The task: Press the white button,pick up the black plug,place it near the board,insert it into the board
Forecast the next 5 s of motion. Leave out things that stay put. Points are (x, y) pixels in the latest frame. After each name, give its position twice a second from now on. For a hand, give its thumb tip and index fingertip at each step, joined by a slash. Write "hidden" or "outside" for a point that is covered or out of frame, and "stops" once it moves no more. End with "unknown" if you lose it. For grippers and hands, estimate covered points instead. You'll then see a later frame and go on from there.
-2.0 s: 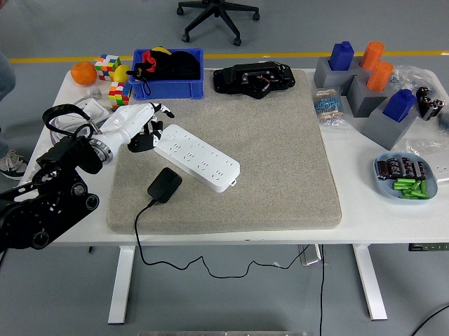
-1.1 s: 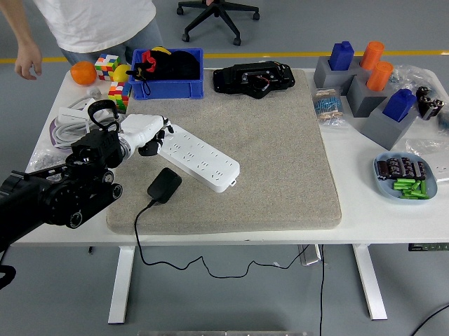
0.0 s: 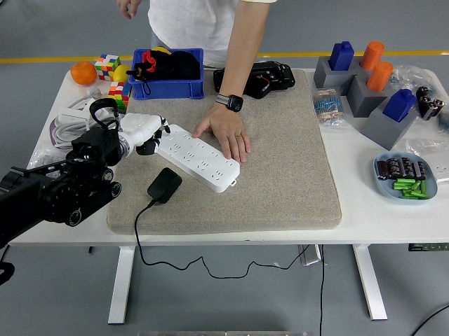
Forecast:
black plug: (165, 185) (165, 185) (165, 185) (165, 185) (165, 185) (165, 185) (165, 176) (167, 157) (171, 143) (171, 145) (167, 148)
white and black robot hand: (160, 131)/(169, 132) (159, 130)/(170, 127) (180, 171)/(163, 134) (183, 181)/(156, 145) (173, 201)/(156, 161) (173, 200)/(160, 170) (172, 193)/(160, 164) (174, 172)/(161, 145) (177, 157)/(166, 131) (177, 158)/(166, 133) (173, 162)/(162, 137)
human hand on the left: (134, 15)/(130, 18) (146, 25)/(142, 29) (149, 39)/(146, 44) stops

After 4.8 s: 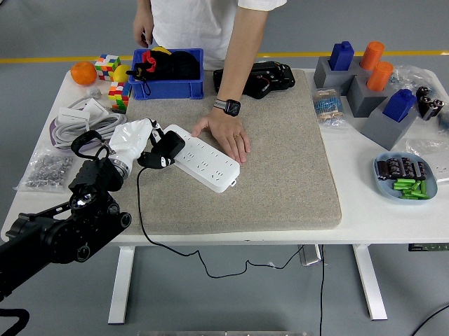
black plug: (168, 147) (165, 148) (163, 150) (163, 150) (159, 150) (163, 149) (165, 147) stops
white and black robot hand: (174, 161)/(163, 136) (170, 162)/(159, 138) (169, 164)/(157, 139) (170, 165)/(159, 140) (167, 164)/(154, 139) (169, 162)/(158, 138) (171, 161)/(160, 136) stops
human hand on the left: (149, 43)/(147, 47) (149, 43)/(147, 47) (149, 43)/(147, 48) (148, 43)/(146, 48) (148, 43)/(146, 48) (148, 43)/(146, 48) (148, 43)/(146, 48) (143, 41)/(142, 46) (151, 38)/(151, 45) (174, 40)/(175, 47) (185, 41)/(187, 48)

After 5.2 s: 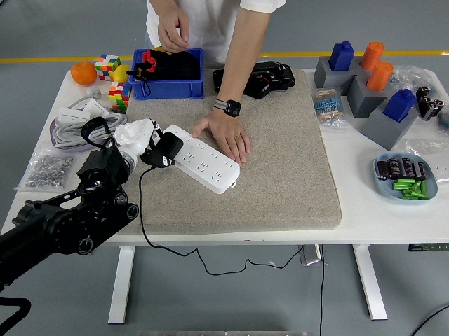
black and red fabric pouch: (170, 65) (170, 65) (170, 65) (170, 66) (159, 40) (170, 64) stops
white and black robot hand: (175, 162)/(162, 136) (185, 155)/(165, 125) (198, 150)/(174, 109) (188, 174)/(167, 135) (192, 173)/(172, 136) (199, 169)/(181, 134) (196, 163)/(179, 130) (171, 127)/(151, 100) (111, 106)/(85, 86) (68, 90)/(37, 74) (54, 92)/(22, 78)
human hand on the left: (185, 41)/(188, 48) (187, 40)/(190, 47) (218, 19)/(221, 32) (173, 56)/(175, 77) (165, 22)/(159, 49) (178, 41)/(174, 59) (162, 32)/(156, 45) (106, 8)/(97, 15) outside outside outside
human hand on the right: (193, 137)/(233, 160) (193, 137)/(233, 160) (193, 137)/(233, 160) (193, 137)/(233, 160) (193, 137)/(233, 160) (193, 137)/(233, 160) (192, 138)/(232, 160) (192, 124)/(227, 145) (186, 71)/(205, 85) outside outside

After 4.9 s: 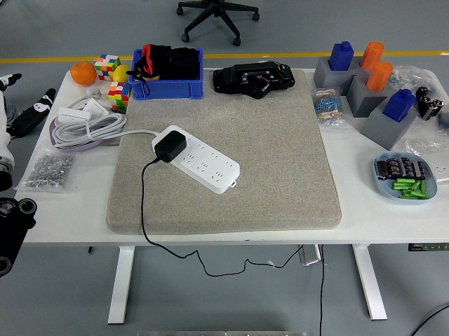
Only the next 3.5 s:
white and black robot hand: (53, 90)/(21, 76) (55, 100)/(24, 85) (58, 107)/(27, 92) (61, 118)/(33, 104) (62, 126)/(35, 113) (60, 124)/(33, 111) (59, 119)/(32, 106) (58, 117)/(31, 103)

